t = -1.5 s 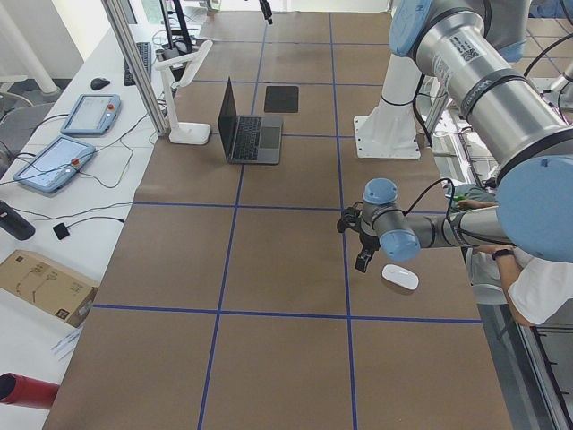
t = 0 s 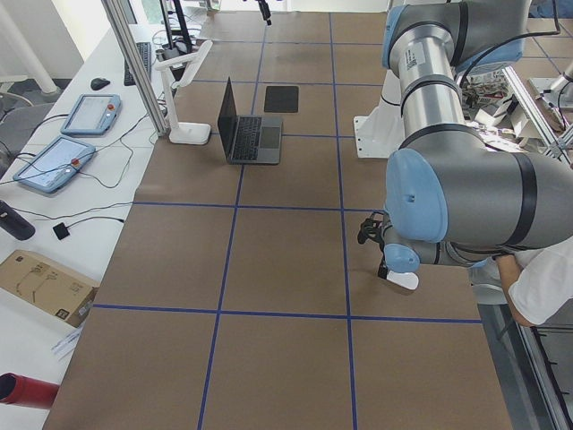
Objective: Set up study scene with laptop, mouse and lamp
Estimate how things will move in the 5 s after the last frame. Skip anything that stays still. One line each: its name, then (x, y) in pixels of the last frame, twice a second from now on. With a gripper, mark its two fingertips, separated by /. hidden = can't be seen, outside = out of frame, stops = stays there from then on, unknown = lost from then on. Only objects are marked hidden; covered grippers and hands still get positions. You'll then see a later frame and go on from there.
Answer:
white computer mouse: (400, 277) (400, 277) (400, 277) (400, 277) (400, 277) (400, 277) (397, 269) (393, 255) (388, 241) (380, 229) (370, 217)
robot's left gripper: (384, 277)/(393, 256) (387, 283)/(396, 262) (391, 284)/(400, 264) (393, 286)/(402, 265) (395, 286)/(403, 266) (397, 284)/(403, 270) (397, 280)/(402, 266) (393, 265)/(397, 251) (385, 246)/(389, 232) (378, 237)/(382, 223) (366, 222)/(370, 208)

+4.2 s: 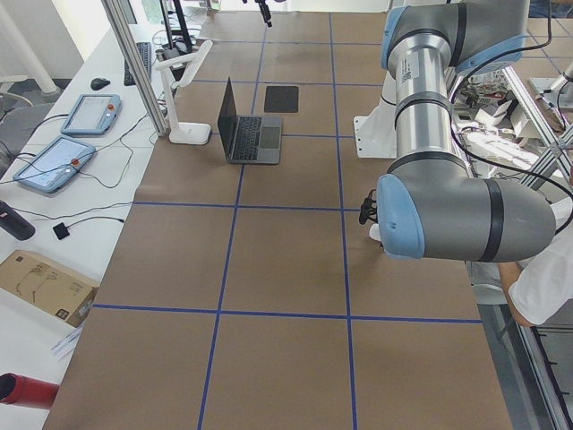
white computer mouse: (387, 236) (377, 224) (367, 212) (358, 194) (350, 175) (340, 154) (328, 132) (316, 120) (305, 111) (294, 102) (283, 92)
robot's left gripper: (383, 243)/(387, 229) (374, 231)/(378, 217) (363, 218)/(367, 204) (353, 201)/(357, 188) (346, 183)/(349, 170) (338, 157)/(342, 145) (326, 137)/(329, 125) (313, 129)/(316, 117) (304, 117)/(306, 106) (290, 105)/(291, 94) (283, 98)/(283, 89)

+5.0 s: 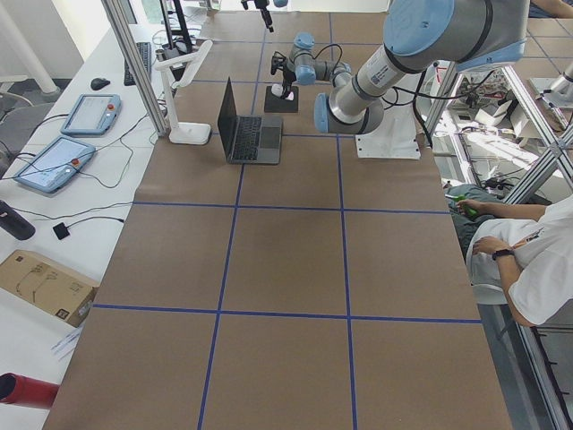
robot's left gripper: (283, 98)/(284, 89) (281, 97)/(281, 88) (281, 100)/(280, 91) (282, 97)/(281, 89) (282, 97)/(282, 90) (283, 100)/(283, 91) (284, 99)/(284, 87) (279, 92)/(278, 79) (267, 106)/(268, 92) (253, 139)/(256, 123) (241, 179)/(248, 161)

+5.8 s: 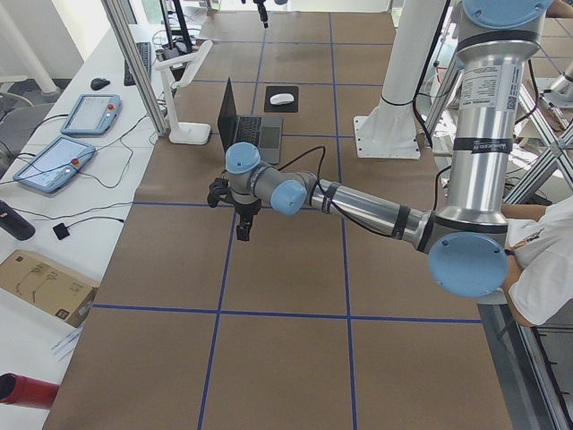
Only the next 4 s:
robot's left gripper: (248, 245)/(256, 221) (250, 270)/(256, 245) (245, 284)/(252, 258) (242, 290)/(250, 262) (241, 288)/(247, 259) stops

